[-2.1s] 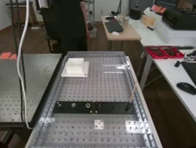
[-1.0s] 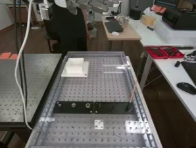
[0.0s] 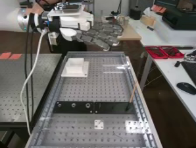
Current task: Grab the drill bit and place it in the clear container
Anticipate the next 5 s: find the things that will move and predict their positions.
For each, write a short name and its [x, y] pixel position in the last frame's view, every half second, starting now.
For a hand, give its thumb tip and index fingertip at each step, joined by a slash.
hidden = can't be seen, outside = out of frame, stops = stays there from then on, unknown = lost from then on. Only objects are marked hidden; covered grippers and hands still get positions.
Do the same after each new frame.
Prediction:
white and grey robot hand: [92, 43]/[118, 28] [93, 55]/[119, 45] [96, 71]/[119, 64] [99, 82]/[119, 78] [102, 89]/[119, 88] [104, 93]/[119, 94] [107, 95]/[118, 96] [109, 97]/[118, 97] [111, 98]/[117, 98] [112, 100]/[118, 101] [113, 102]/[118, 103]
black-gloved human hand: outside [80, 1]/[85, 4] [81, 7]/[86, 11] [82, 11]/[87, 16] [83, 14]/[88, 19] [84, 16]/[90, 21] [86, 18]/[91, 23] [87, 19]/[93, 24] [88, 20]/[93, 26] [88, 21]/[93, 26] [88, 22]/[94, 27]

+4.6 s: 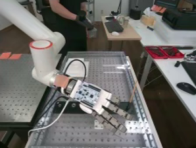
white and grey robot hand: [112, 101]/[118, 102] [113, 102]/[119, 103] [114, 103]/[119, 105] [115, 103]/[120, 105] [115, 103]/[120, 105] [115, 103]/[120, 105] [115, 102]/[120, 104] [116, 99]/[121, 100] [118, 86]/[123, 87] [119, 69]/[124, 69] [119, 50]/[123, 47]
black-gloved human hand: [88, 21]/[93, 26] [89, 22]/[94, 27] [89, 23]/[95, 28] [89, 23]/[95, 28] [89, 23]/[95, 28] [90, 23]/[95, 28] [90, 22]/[96, 27] [91, 20]/[96, 24] [92, 16]/[97, 19] [92, 10]/[97, 13] [92, 5]/[98, 7]

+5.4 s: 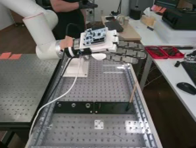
white and grey robot hand: [118, 42]/[122, 39] [117, 43]/[121, 40] [116, 43]/[121, 41] [115, 43]/[120, 42] [117, 49]/[122, 48] [118, 57]/[123, 56] [119, 59]/[124, 58] [117, 60]/[125, 57] [113, 60]/[126, 55] [109, 60]/[126, 52] [104, 56]/[127, 44]
black-gloved human hand: [92, 4]/[98, 6] [92, 5]/[97, 7] [91, 6]/[96, 8] [91, 7]/[95, 9] [90, 10]/[95, 13] [91, 12]/[95, 16] [91, 13]/[95, 16] [91, 13]/[95, 16] [90, 11]/[95, 14] [89, 7]/[94, 10] [87, 2]/[93, 5]

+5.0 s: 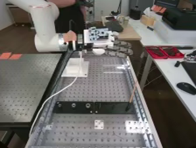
white and grey robot hand: [104, 56]/[127, 44] [100, 51]/[126, 39] [98, 47]/[125, 36] [95, 43]/[123, 32] [93, 39]/[122, 29] [93, 38]/[123, 28] [92, 36]/[123, 26] [91, 36]/[123, 23] [89, 36]/[124, 19] stops

